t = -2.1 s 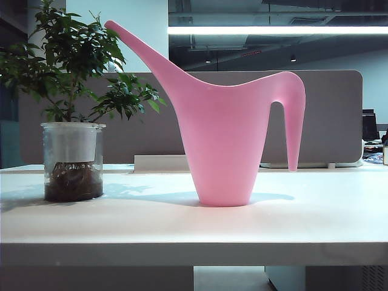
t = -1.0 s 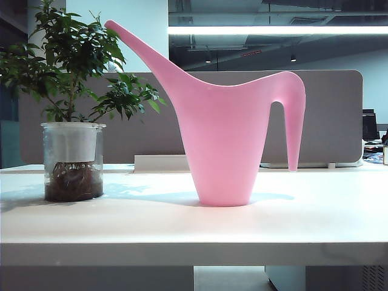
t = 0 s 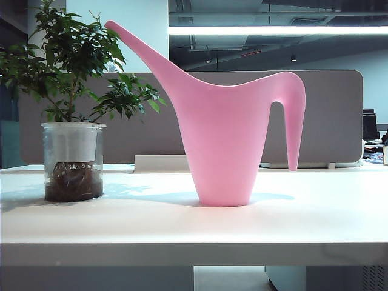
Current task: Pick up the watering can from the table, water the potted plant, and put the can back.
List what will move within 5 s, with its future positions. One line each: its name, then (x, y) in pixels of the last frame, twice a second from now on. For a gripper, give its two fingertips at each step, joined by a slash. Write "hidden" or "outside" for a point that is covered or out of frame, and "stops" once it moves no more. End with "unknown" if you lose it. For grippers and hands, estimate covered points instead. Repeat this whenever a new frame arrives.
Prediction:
pink watering can: (221, 122) (221, 122) (221, 122) (221, 122) (221, 122) (221, 122) (221, 122) (221, 122) (222, 116) (232, 86) (257, 34)
robot's right gripper: outside outside outside outside (356, 24)/(356, 24) (340, 91)/(342, 91) (307, 120)/(335, 120) (284, 118)/(310, 118) (273, 120)/(287, 120) (292, 42)/(303, 41) outside

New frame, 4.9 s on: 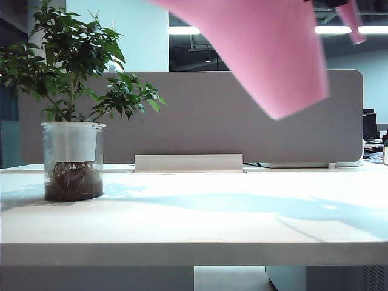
pink watering can: (256, 29) (270, 75) (251, 62) (256, 58) (238, 63) (227, 64) (221, 62) (217, 53) (213, 58) (232, 94) (238, 119)
robot's right gripper: outside (312, 37)/(322, 31) (289, 28)/(299, 23) (282, 12)/(290, 5) (256, 11)/(263, 2) (238, 6)/outside (236, 3)/outside (238, 4)/outside (251, 33)/(260, 28) (293, 77)/(304, 76) (292, 113)/(302, 113)

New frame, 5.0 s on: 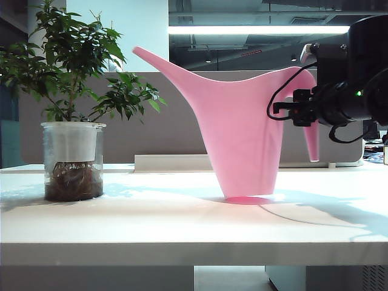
robot's right gripper: (292, 113)/(302, 113) (288, 122)/(298, 122) (292, 124)/(322, 123) (367, 89)/(368, 89) outside outside outside stops

